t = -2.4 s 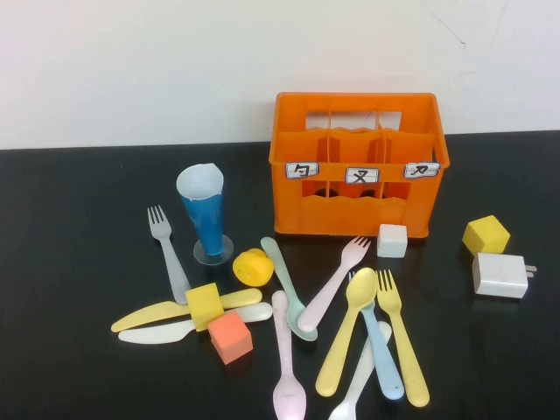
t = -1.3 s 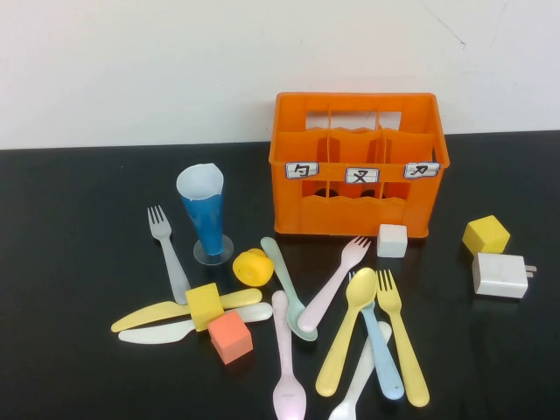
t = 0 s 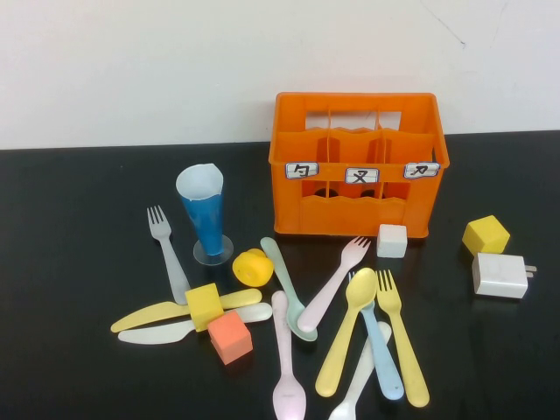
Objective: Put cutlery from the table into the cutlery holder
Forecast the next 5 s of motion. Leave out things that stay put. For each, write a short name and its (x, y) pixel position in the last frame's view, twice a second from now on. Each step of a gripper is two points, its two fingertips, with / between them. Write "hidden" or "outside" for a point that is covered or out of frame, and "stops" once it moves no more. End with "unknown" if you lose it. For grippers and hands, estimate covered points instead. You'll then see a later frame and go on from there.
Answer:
yellow plastic spoon: (347, 326) (347, 326) (347, 326) (347, 326) (347, 326) (347, 326) (347, 327) (340, 322) (345, 236) (270, 130) (306, 94)
blue plastic fork: (377, 339) (377, 339) (377, 339) (377, 339) (377, 339) (377, 339) (381, 339) (382, 344) (387, 345) stops
pink plastic spoon: (286, 363) (286, 363) (286, 363) (286, 363) (286, 363) (286, 363) (286, 363) (264, 364) (259, 364) stops
robot's left gripper: outside outside (6, 301)/(6, 301) (125, 267)/(125, 267) (292, 295)/(318, 319) (355, 295)/(388, 319) (357, 296)/(385, 318) (363, 308)/(377, 318) (370, 205)/(380, 211) (257, 100)/(268, 102) (320, 61)/(330, 62)

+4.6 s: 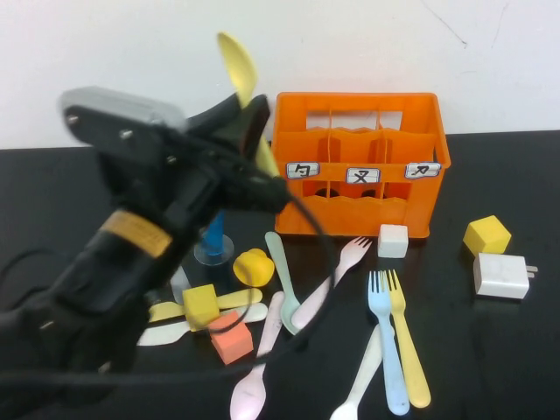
yellow plastic spoon: (251, 109) (320, 90) (316, 131) (312, 172) stops
blue plastic fork: (388, 345) (388, 345) (388, 345) (388, 345) (388, 345) (388, 345) (388, 345) (388, 345) (391, 344) (396, 339) (398, 341)
yellow plastic fork: (405, 339) (405, 339) (405, 339) (405, 339) (405, 339) (405, 339) (405, 339) (405, 340) (411, 343) (425, 345) (428, 345)
robot's left gripper: (252, 87)/(262, 88) (321, 56)/(331, 57) (288, 72)/(317, 76) (231, 28)/(234, 29) (88, 266)/(88, 266) outside outside outside (2, 418)/(2, 418) stops
robot's right gripper: outside outside outside outside outside outside (458, 326)/(458, 326) (397, 314)/(404, 310) (364, 337)/(383, 326) (367, 333)/(392, 319) (380, 338)/(407, 320)

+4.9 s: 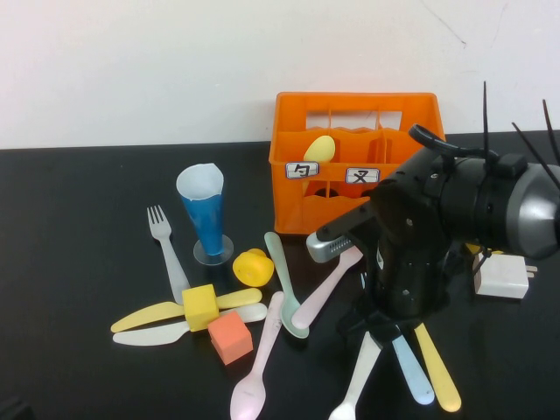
blue plastic fork: (398, 340) (398, 341) (398, 341) (396, 342) (392, 315) (383, 216) (371, 70) (368, 84) (364, 98) (361, 112) (341, 147)
yellow plastic fork: (426, 345) (435, 345) (435, 345) (435, 345) (438, 343) (443, 341) stops
white plastic utensil: (356, 383) (355, 383) (353, 383) (351, 382) (348, 387) (345, 393) stops
robot's left gripper: (1, 418)/(1, 418) (1, 418)/(1, 418) outside outside outside outside outside outside outside outside outside
robot's right gripper: (379, 338)/(407, 320) (391, 357)/(417, 336) (378, 351)/(403, 331) (381, 365)/(407, 345) (383, 344)/(394, 336) (380, 264)/(393, 256) (350, 100)/(365, 94) (358, 80)/(373, 75) (359, 98)/(373, 93) (352, 122)/(366, 117) (351, 99)/(378, 91)

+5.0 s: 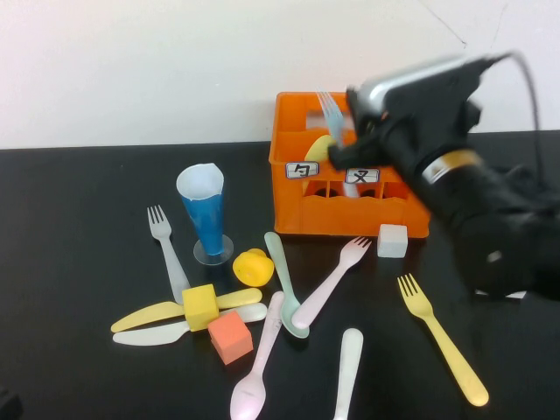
blue plastic fork: (341, 147) (336, 157) (333, 163) stops
robot's left gripper: outside outside outside outside outside outside outside outside outside (4, 393)/(4, 393) outside
robot's right gripper: (351, 99)/(378, 91) outside outside outside outside outside outside outside stops

